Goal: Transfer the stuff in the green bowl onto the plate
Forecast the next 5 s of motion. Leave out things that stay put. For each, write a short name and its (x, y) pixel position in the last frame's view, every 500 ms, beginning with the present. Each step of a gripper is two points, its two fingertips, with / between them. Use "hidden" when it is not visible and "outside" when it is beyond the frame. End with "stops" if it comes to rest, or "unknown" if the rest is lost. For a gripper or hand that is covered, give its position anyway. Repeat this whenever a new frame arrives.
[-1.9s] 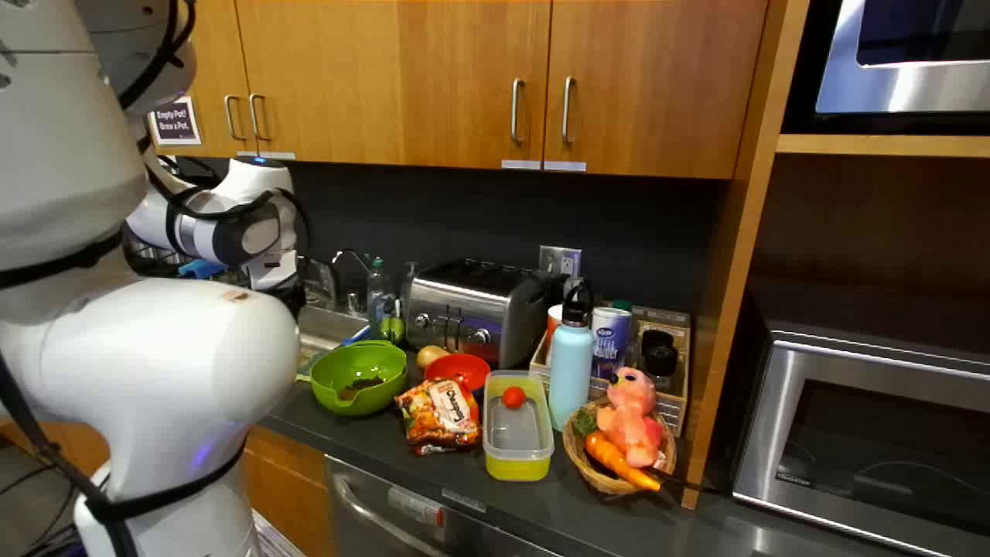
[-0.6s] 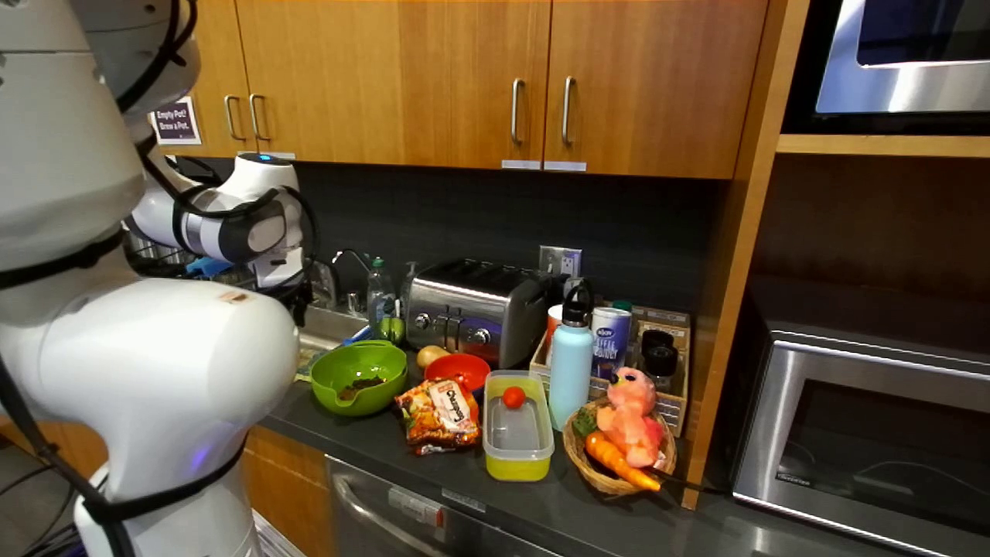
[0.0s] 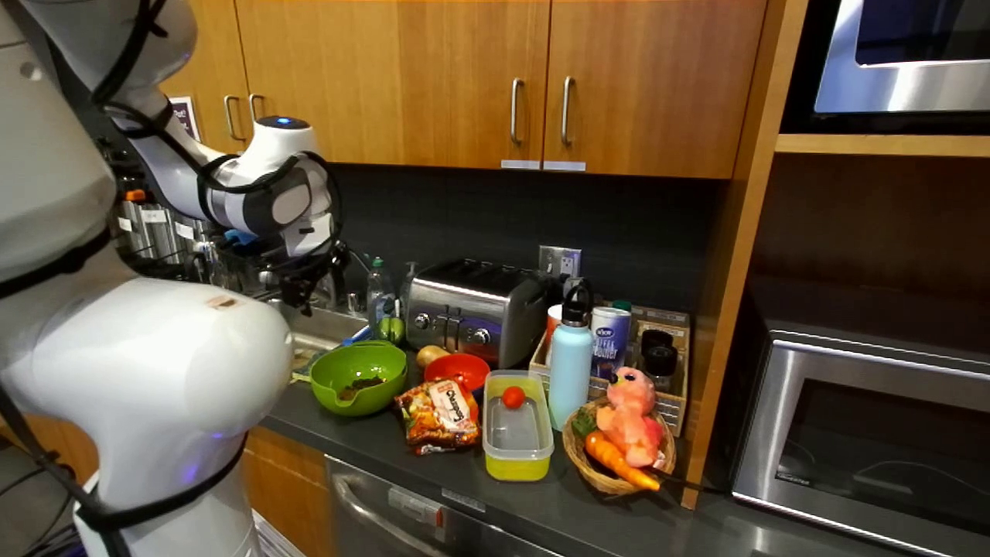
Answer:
green bowl: (359, 378) (359, 378) (359, 378) (359, 378) (359, 378) (359, 377) (363, 376) (367, 375) (369, 372) (365, 368) (347, 354)
gripper: (310, 313)/(340, 287) (311, 312)/(340, 285) (295, 325)/(325, 299) (288, 361)/(319, 337) (295, 369)/(330, 348) (287, 381)/(327, 364) (296, 388)/(335, 373) (316, 391)/(334, 385) (325, 388)/(332, 386) (324, 377)/(328, 376) (302, 363)/(305, 362)

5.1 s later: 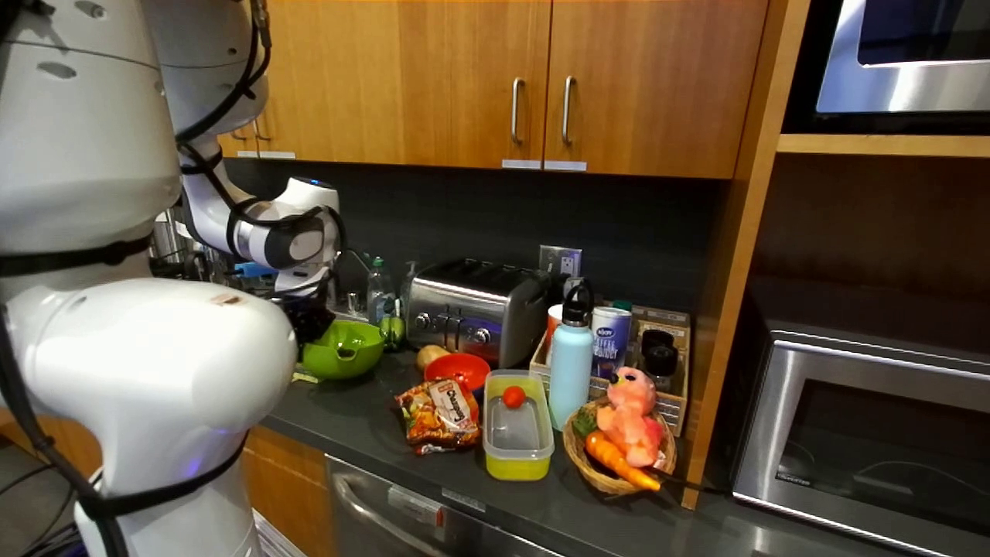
green bowl: (342, 350) (344, 318) (356, 290) (368, 286) (386, 291) (416, 294) (430, 299) (418, 284) (408, 271) (407, 276) (406, 281)
gripper: (300, 359)/(303, 358) (302, 327)/(305, 326) (310, 301)/(314, 300) (320, 296)/(323, 295) (341, 305)/(344, 305) (370, 311)/(373, 310) (389, 319)/(391, 318) (387, 301)/(389, 299) (379, 291)/(381, 289) stops

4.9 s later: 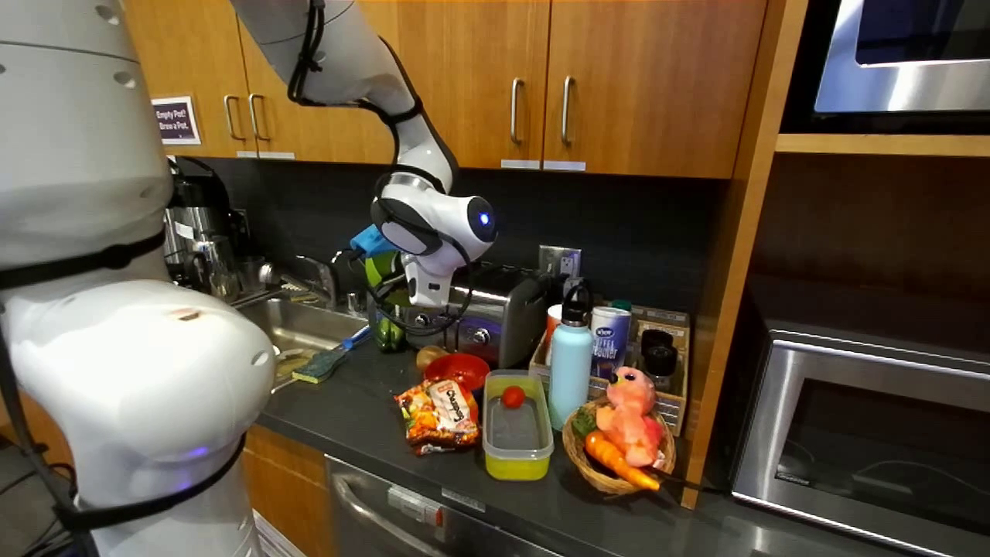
green bowl: (405, 280) (410, 284) (407, 274) (407, 263) (408, 256) (408, 251) (409, 245) (411, 241) (412, 239) (414, 239) (418, 245)

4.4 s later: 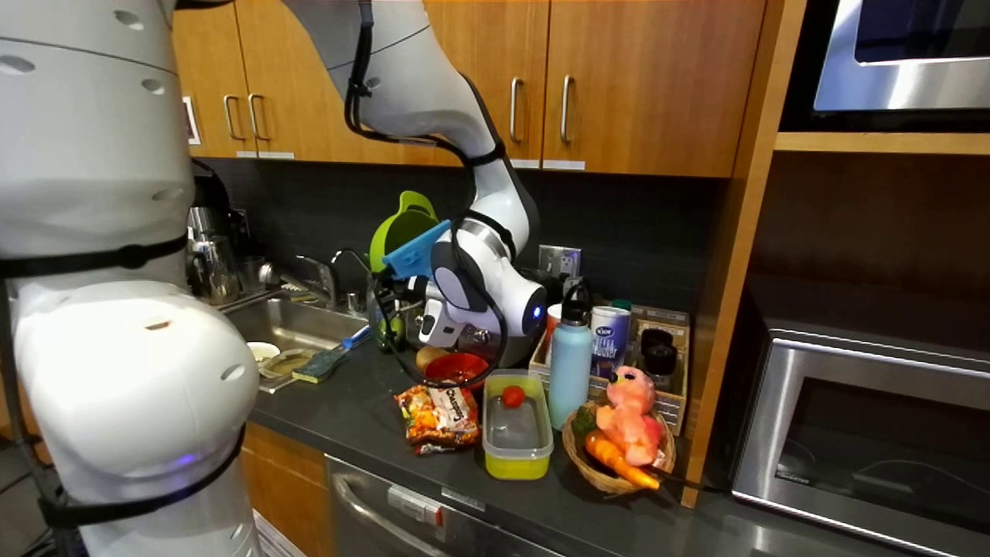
green bowl: (413, 238) (418, 244) (422, 250) (424, 256) (425, 263) (422, 271) (420, 269) (421, 267) (425, 266) stops
gripper: (375, 278)/(378, 276) (376, 277)/(379, 275) (384, 285)/(386, 283) (394, 295)/(396, 293) (394, 301)/(396, 300) (388, 309)/(390, 307) (387, 309)/(389, 307) (388, 306)/(390, 304) (395, 307)/(397, 305) stops

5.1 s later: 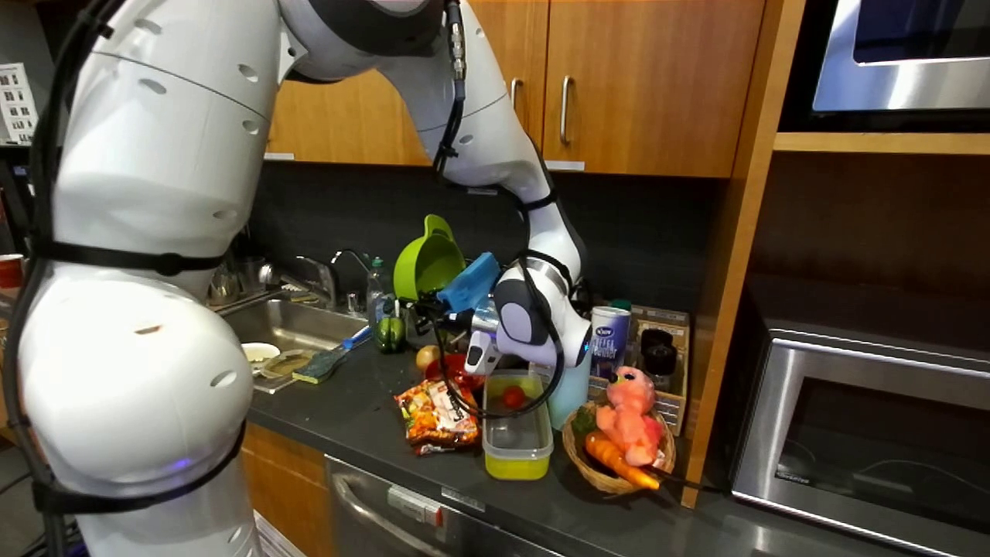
green bowl: (432, 263) (432, 277) (433, 290) (424, 305) (409, 321) (393, 337) (378, 353) (361, 361) (353, 359) stops
gripper: (401, 302)/(403, 301) (403, 305)/(405, 303) (408, 325)/(410, 324) (400, 341)/(402, 339) (390, 349)/(392, 347) (365, 360)/(367, 359) (349, 375)/(351, 373) (334, 382)/(336, 381) (326, 376)/(328, 375) (328, 377)/(329, 375) (335, 382)/(336, 380)

